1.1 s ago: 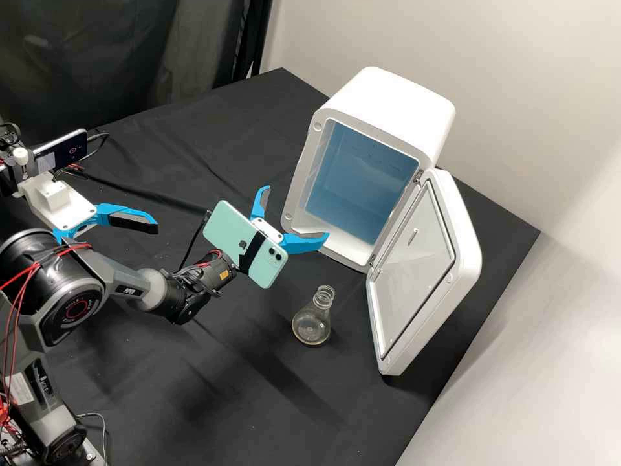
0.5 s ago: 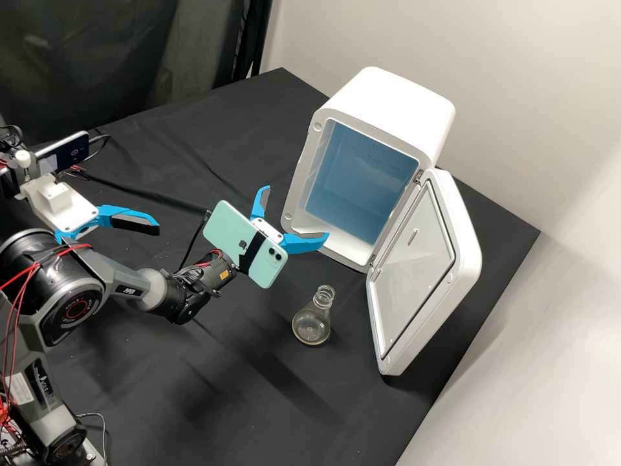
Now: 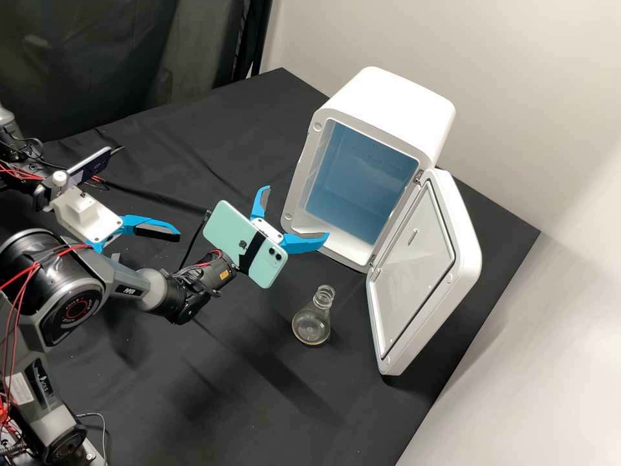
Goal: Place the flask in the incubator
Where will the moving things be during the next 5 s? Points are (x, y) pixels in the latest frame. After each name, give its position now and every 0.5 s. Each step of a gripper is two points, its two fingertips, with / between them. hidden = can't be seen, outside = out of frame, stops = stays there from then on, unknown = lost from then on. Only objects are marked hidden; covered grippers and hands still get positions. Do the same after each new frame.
left gripper: (180, 237)/(116, 286) (198, 223)/(145, 277) (206, 211)/(162, 265) (211, 200)/(173, 253) (214, 189)/(182, 242) (218, 179)/(190, 231) (219, 173)/(193, 225) stops

